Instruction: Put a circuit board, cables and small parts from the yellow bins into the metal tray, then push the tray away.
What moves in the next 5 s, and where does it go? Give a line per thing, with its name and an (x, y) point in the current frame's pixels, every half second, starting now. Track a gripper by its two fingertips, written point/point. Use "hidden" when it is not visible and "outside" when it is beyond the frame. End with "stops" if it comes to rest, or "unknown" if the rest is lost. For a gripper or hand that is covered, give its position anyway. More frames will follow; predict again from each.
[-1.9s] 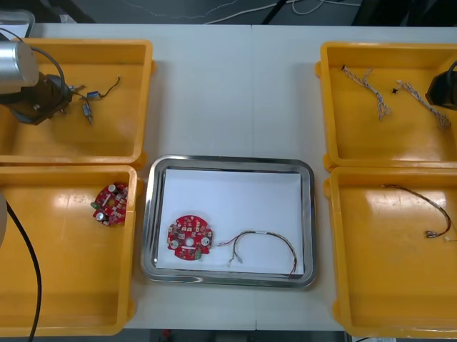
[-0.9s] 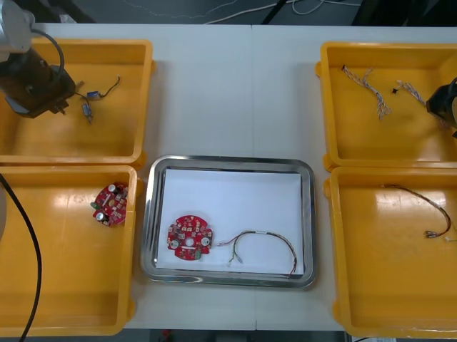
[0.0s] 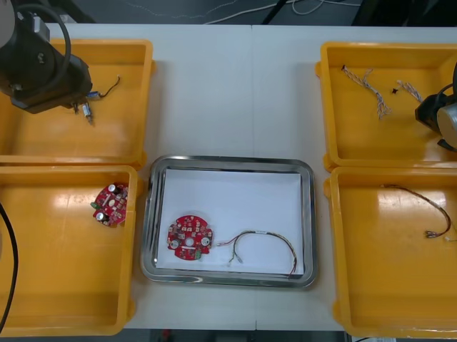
white twisted cable bundle: (423, 104) (423, 104) (423, 104) (423, 104) (408, 105) (406, 112) (403, 118) (401, 124) stops
robot's left gripper: (84, 102)/(76, 105) (117, 128)/(109, 129) (149, 155)/(141, 157) (170, 171)/(162, 172) (178, 187)/(170, 187) (182, 189)/(175, 190) (179, 191)/(171, 192) (178, 190)/(171, 191) (178, 190)/(170, 191) (185, 189)/(165, 191) (187, 189)/(166, 191)
robot's right gripper: (426, 114)/(445, 127) (427, 115)/(445, 128) (435, 121)/(437, 122) (440, 126)/(440, 126) (420, 128)/(421, 128) (412, 142)/(413, 142) (407, 145)/(407, 145) (394, 139)/(417, 148) (394, 136)/(418, 140) (398, 132)/(421, 134) (393, 134)/(415, 137)

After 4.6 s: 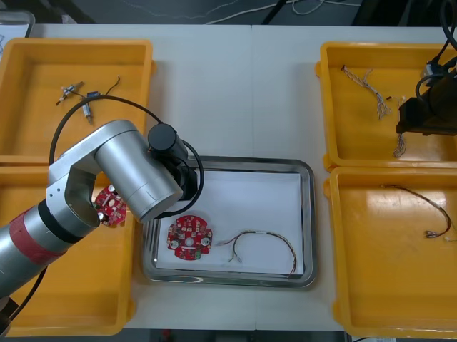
white twisted cable bundle: (400, 124) (400, 124) (400, 124) (400, 124) (401, 122) (415, 115) (418, 108) (389, 106) (358, 112) (315, 145) (276, 169)
robot's left gripper: (186, 189)/(164, 191) (188, 189)/(167, 191) (181, 189)/(158, 192) (162, 161)/(137, 168) (137, 139)/(114, 149) (112, 122)/(89, 129) (89, 104)/(66, 111) (88, 108)/(66, 114) (92, 106)/(72, 113) (93, 107)/(73, 115) (95, 105)/(76, 113)
robot's right gripper: (399, 131)/(421, 133) (391, 135)/(413, 138) (388, 134)/(406, 136) (397, 135)/(398, 135) (397, 134)/(398, 134) (410, 120)/(411, 120) (437, 103)/(438, 103) (408, 96)/(409, 96) (367, 119)/(368, 119) (320, 154)/(320, 153) (283, 170)/(283, 169)

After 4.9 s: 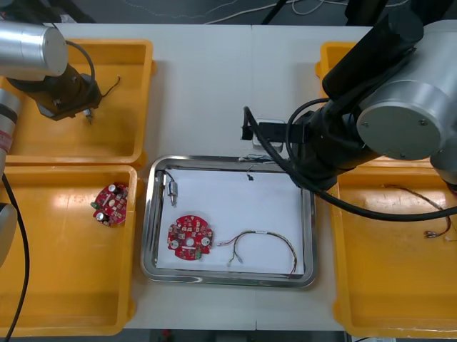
small silver motor with wire: (86, 109) (86, 109) (86, 109) (87, 109) (87, 109) (87, 109) (86, 106) (99, 107) (134, 136) (167, 165) (185, 182)
white twisted cable bundle: (280, 165) (260, 184) (258, 194) (258, 198) stops
robot's left gripper: (95, 106)/(75, 114) (98, 103)/(78, 111) (97, 105)/(79, 110) (91, 109)/(86, 111) (93, 112)/(88, 114) (90, 108)/(84, 110) (93, 102)/(86, 103) (101, 104)/(95, 105) (142, 136)/(135, 137) (177, 166)/(170, 167) (197, 183)/(191, 183)
robot's right gripper: (290, 167)/(290, 166) (269, 185)/(269, 184) (265, 196)/(265, 195) (266, 204)/(266, 197) (264, 217)/(263, 194) (275, 203)/(273, 178) (299, 181)/(306, 157) (318, 162)/(337, 147) (350, 159)/(374, 152) (380, 158)/(406, 158) (410, 176)/(437, 180)

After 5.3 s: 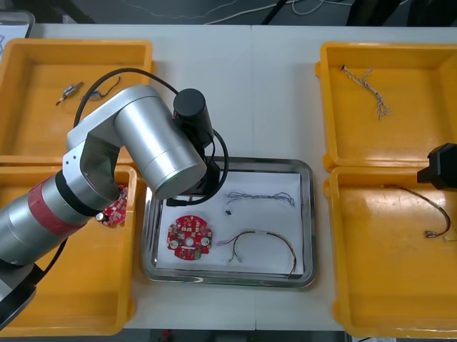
robot's left gripper: (197, 187)/(191, 187) (195, 192)/(189, 192) (194, 192)/(189, 192) (194, 193)/(188, 193) (200, 194)/(182, 194) (194, 188)/(173, 190) (176, 155)/(153, 160) (122, 139)/(98, 142) (80, 149)/(55, 151) (60, 152)/(35, 154) (60, 153)/(35, 154)
robot's right gripper: (419, 180)/(448, 184) (420, 182)/(448, 186) (421, 186)/(449, 190) (421, 186)/(449, 190) (421, 186)/(449, 190) (421, 186)/(449, 190) (421, 187)/(449, 190) (421, 187)/(449, 190) (402, 189)/(429, 190) (335, 200)/(357, 188) (299, 216)/(317, 197)

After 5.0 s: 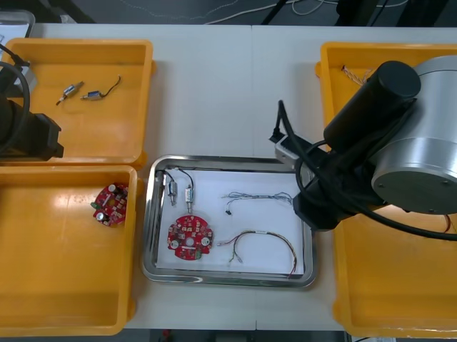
small silver motor with wire: (171, 187) (171, 187) (171, 187) (171, 187) (171, 187) (171, 187) (171, 187) (171, 187) (171, 187) (171, 184) (170, 171)
small silver motor with wire: (189, 193) (189, 193) (189, 193) (189, 193) (189, 193) (189, 193) (189, 193) (189, 193) (188, 193) (187, 189) (187, 175)
white twisted cable bundle: (258, 198) hidden hidden hidden (258, 198) (258, 198) (258, 198) (258, 198) (258, 198) (257, 194) (255, 178)
metal tray with white liner: (228, 222) (228, 222) (228, 222) (228, 222) (228, 222) (228, 222) (228, 222) (228, 222) (228, 221) (228, 217) (227, 200)
round red circuit board: (190, 237) (190, 237) (190, 237) (190, 237) (190, 237) (190, 237) (190, 237) (190, 237) (190, 237) (189, 233) (188, 217)
curved multicoloured cable: (260, 244) hidden hidden (260, 244) (260, 244) (260, 244) (260, 244) (260, 244) (260, 244) (259, 240) (258, 222)
robot's right gripper: (299, 216)/(317, 197) (256, 231)/(264, 206) (232, 260)/(235, 234) (228, 278)/(230, 252) (230, 281)/(231, 255) (231, 286)/(232, 260) (229, 291)/(230, 265) (231, 295)/(232, 269) (229, 286)/(229, 277) (228, 282)/(228, 272) (229, 259)/(229, 251)

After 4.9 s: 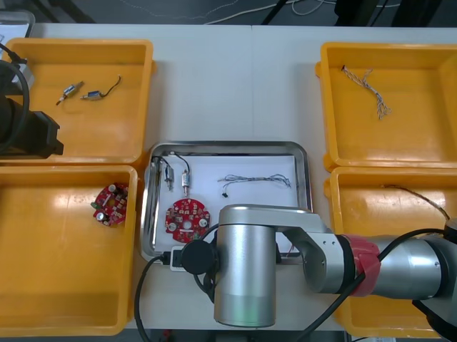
small silver motor with wire: (169, 173) (175, 160) (182, 140) (187, 120) (186, 102) (182, 83) (181, 72) (180, 61) (180, 55) (182, 54) (183, 52)
small silver motor with wire: (186, 177) (192, 164) (199, 144) (203, 123) (202, 105) (197, 85) (196, 74) (195, 62) (196, 56) (197, 54) (198, 52)
white twisted cable bundle: (254, 180) (259, 168) (265, 149) (267, 131) (264, 113) (258, 92) (256, 79) (254, 66) (254, 60) stops
metal tray with white liner: (226, 202) (231, 188) (236, 167) (238, 147) (236, 128) (231, 105) (231, 92) (231, 79) (231, 72) (232, 71) (233, 69)
round red circuit board: (187, 220) (194, 206) (200, 184) (203, 161) (201, 142) (197, 120) (197, 108) (198, 95) (198, 89) (199, 87) (200, 85)
curved multicoloured cable: (257, 225) (263, 210) (267, 190) (267, 170) (264, 150) (259, 126) (259, 112) (259, 97) (259, 90) stops
robot's right gripper: (228, 264)/(228, 256) (235, 249)/(235, 241) (238, 223)/(239, 216) (239, 201)/(239, 194) (230, 180)/(231, 174) (230, 155)/(231, 149) (230, 136)/(231, 130) (232, 122)/(232, 117) (234, 113)/(234, 108) (234, 119)/(234, 100) (230, 123)/(231, 101)

